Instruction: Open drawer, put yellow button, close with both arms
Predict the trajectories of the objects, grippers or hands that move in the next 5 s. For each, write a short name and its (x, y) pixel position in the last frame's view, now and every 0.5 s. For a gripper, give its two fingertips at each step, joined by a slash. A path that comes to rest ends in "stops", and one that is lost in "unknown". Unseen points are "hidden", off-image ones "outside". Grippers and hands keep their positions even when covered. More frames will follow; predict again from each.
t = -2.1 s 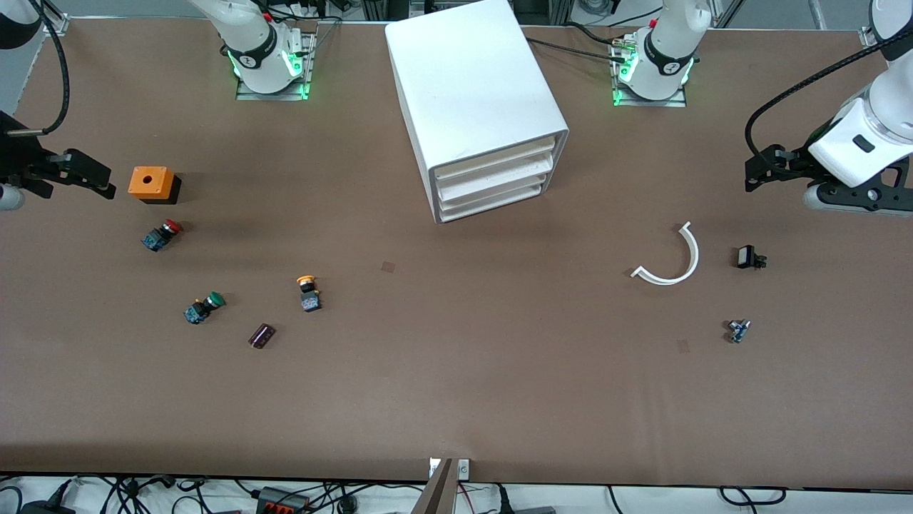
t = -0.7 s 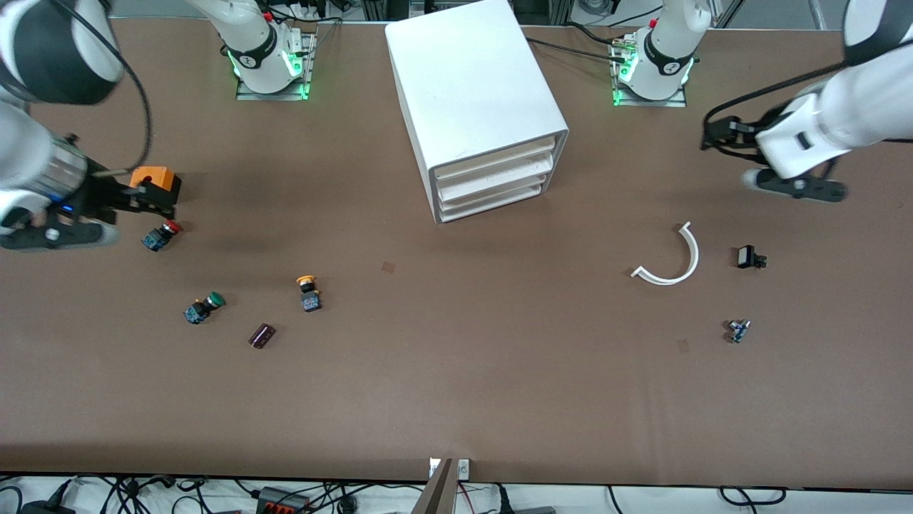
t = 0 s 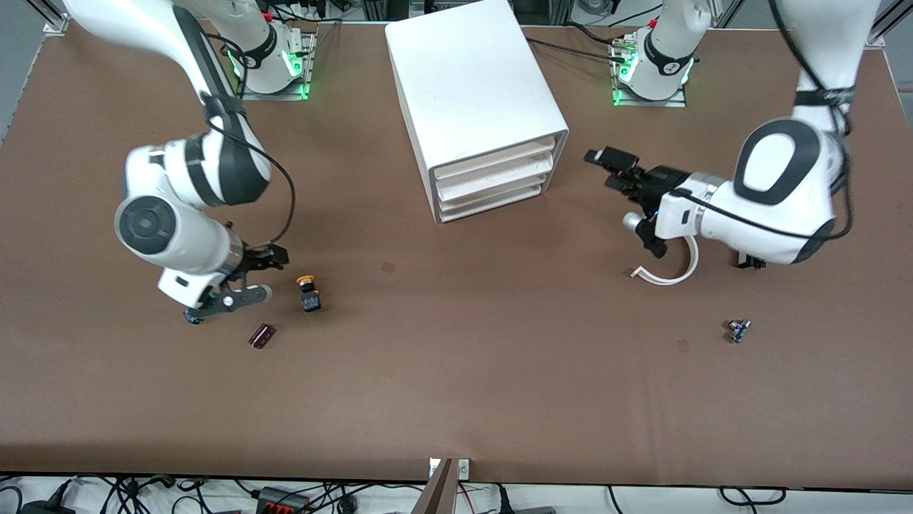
white drawer: (484, 123) (484, 123) (484, 123) (485, 128) (489, 140) (500, 171) (504, 178) stops
robot's left gripper: (586, 156)/(603, 181) (542, 164)/(546, 187) (516, 155)/(519, 174) (508, 153)/(509, 160) (512, 167)/(513, 171) (526, 211)/(526, 215) (549, 211)/(554, 231) (608, 201)/(642, 216) (678, 217)/(727, 229) (696, 223)/(749, 232) (694, 224)/(748, 231)
robot's right gripper: (234, 277)/(277, 266) (272, 299)/(310, 287) (282, 301)/(320, 289) (286, 299)/(323, 288) (294, 298)/(321, 290) (304, 308)/(321, 303) (324, 300)/(345, 291) (417, 238)/(439, 230) (481, 209)/(501, 201) (489, 196)/(508, 188) (490, 187)/(509, 180)

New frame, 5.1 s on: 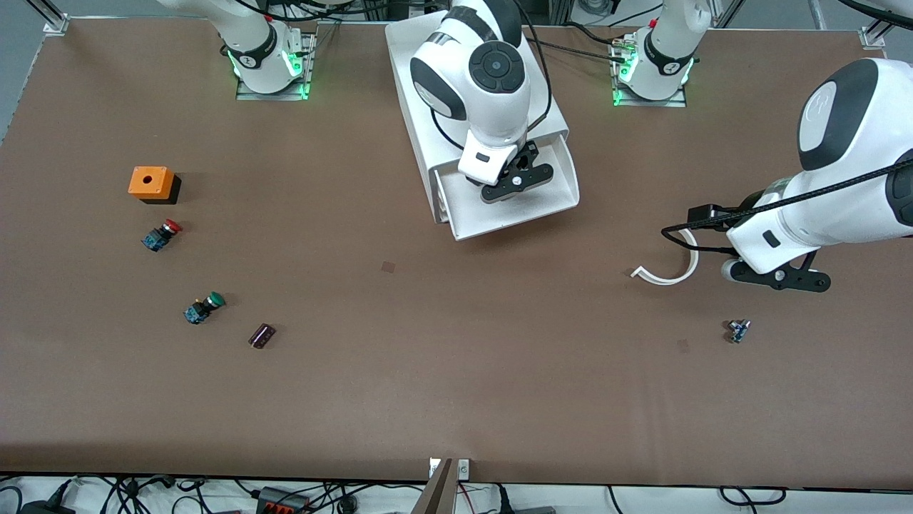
white drawer: (504, 178) (504, 178) (504, 178) (503, 178) (503, 178) (501, 175) (492, 147) (484, 123) stops
robot's left gripper: (694, 224)/(747, 231) (693, 224)/(746, 230) (663, 228)/(713, 228) (571, 248)/(615, 241) (515, 240)/(556, 232) (506, 226)/(546, 218) (491, 189)/(531, 181) (487, 174)/(527, 166) (513, 193)/(555, 183) (594, 218)/(644, 210) (679, 202)/(735, 206)
robot's right gripper: (490, 186)/(509, 179) (483, 188)/(528, 177) (339, 271)/(390, 270) (197, 309)/(249, 310) (83, 287)/(139, 290) (32, 237)/(90, 239) (51, 213)/(108, 215) (30, 191)/(91, 193) (40, 193)/(100, 194) (52, 198)/(109, 198) (65, 182)/(120, 183)

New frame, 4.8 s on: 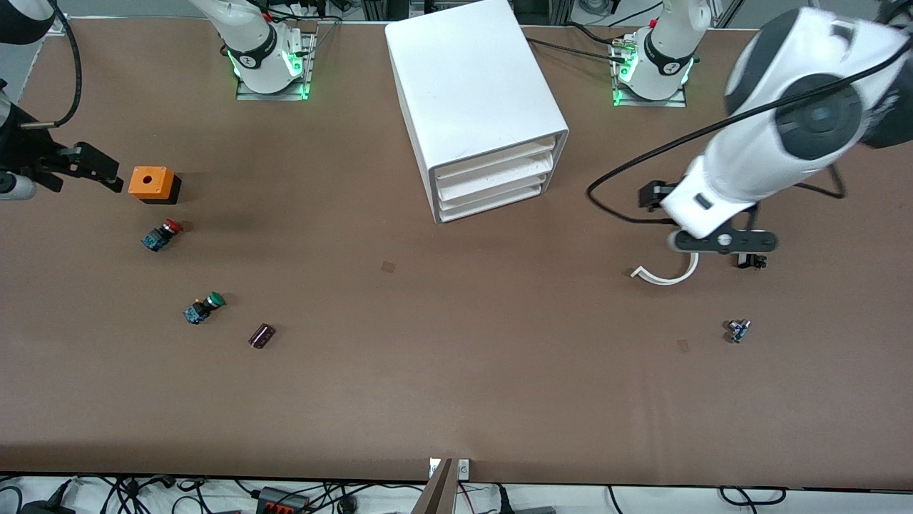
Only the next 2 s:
robot's left gripper: (652, 206)/(707, 206) (727, 191)/(784, 201) (741, 199)/(797, 208) (742, 180)/(798, 187) (741, 180)/(797, 186)

